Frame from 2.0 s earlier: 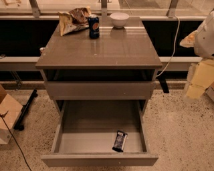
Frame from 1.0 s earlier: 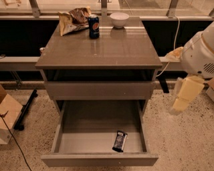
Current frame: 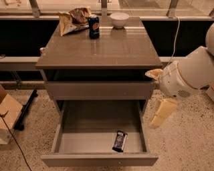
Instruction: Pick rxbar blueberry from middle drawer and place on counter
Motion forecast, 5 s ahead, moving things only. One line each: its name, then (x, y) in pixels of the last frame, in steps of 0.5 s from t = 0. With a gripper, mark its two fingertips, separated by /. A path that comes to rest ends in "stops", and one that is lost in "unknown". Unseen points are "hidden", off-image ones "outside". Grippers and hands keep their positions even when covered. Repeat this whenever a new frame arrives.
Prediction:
robot gripper with yellow fingers: (151, 127)/(146, 74) (147, 128)/(143, 76) (133, 129)/(136, 84) (128, 131)/(133, 90) (125, 132)/(131, 94) (121, 132)/(129, 98) (117, 135)/(126, 104) (115, 137)/(124, 108) (114, 139)/(123, 111) (113, 141)/(122, 114) (111, 144)/(123, 118)

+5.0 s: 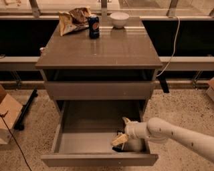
dark blue rxbar blueberry: (120, 141) (120, 141) (120, 141) (119, 141) (119, 141) (120, 137) (121, 129) (125, 116) (128, 107) (128, 85) (129, 64)
robot gripper with yellow fingers: (111, 144)/(123, 118) (111, 148)/(123, 122) (111, 149)/(124, 125) (112, 150)/(124, 128) (112, 149)/(123, 130) (113, 142)/(121, 128) (113, 133)/(120, 122) (117, 120)/(122, 107) (120, 112)/(123, 97) (121, 92)/(124, 76) (121, 71)/(125, 54)

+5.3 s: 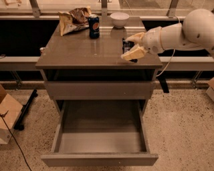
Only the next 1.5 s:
dark blue rxbar blueberry: (130, 50) (123, 50) (121, 50) (121, 50)
robot gripper with yellow fingers: (122, 57)/(125, 40) (115, 56)/(120, 41) (113, 55)/(118, 42) (112, 55)/(118, 42)

